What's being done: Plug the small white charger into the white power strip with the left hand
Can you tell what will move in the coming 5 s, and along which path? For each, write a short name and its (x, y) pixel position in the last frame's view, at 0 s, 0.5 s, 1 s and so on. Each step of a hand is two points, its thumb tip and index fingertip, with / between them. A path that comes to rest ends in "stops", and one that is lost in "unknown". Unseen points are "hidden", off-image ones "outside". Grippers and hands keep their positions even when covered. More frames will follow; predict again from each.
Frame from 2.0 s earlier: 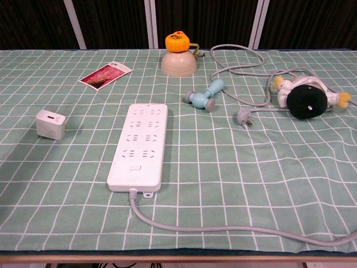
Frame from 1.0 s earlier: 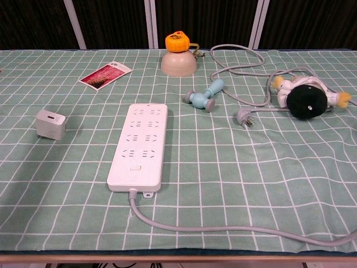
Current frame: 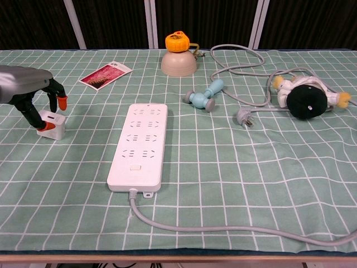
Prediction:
small white charger: (51, 125) (49, 127) (60, 117) (113, 100) (132, 107) (141, 109) (144, 111) (143, 113) (146, 110) (146, 112) (143, 113)
robot hand with orange fingertips: (54, 126)/(63, 109) (53, 133)/(60, 118) (66, 119)/(70, 107) (117, 102)/(122, 89) (137, 109)/(141, 97) (146, 110)/(150, 99) (149, 112)/(153, 101) (149, 114)/(153, 103) (152, 111)/(156, 100) (152, 112)/(156, 101) (149, 114)/(152, 102)

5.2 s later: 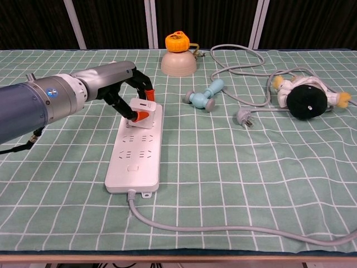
small white charger: (142, 113) (135, 114) (130, 115) (126, 116) (122, 117) (117, 118) stops
white power strip: (136, 148) (129, 150) (126, 150) (123, 151) (119, 152) (114, 154) stops
robot hand with orange fingertips: (148, 114)/(151, 103) (141, 116)/(143, 103) (136, 116)/(139, 103) (132, 116)/(135, 103) (129, 118)/(131, 105) (122, 124)/(125, 107) (115, 134)/(123, 102) (121, 114)/(130, 78) (137, 50)/(138, 52) (143, 73)/(141, 76) (144, 86)/(142, 89)

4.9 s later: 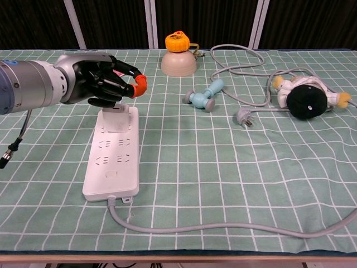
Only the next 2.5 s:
robot hand with orange fingertips: (145, 85)/(143, 88) (136, 89)/(135, 92) (138, 90)/(137, 93) (137, 92)/(136, 94) (132, 75)/(130, 77) (124, 49)/(123, 50)

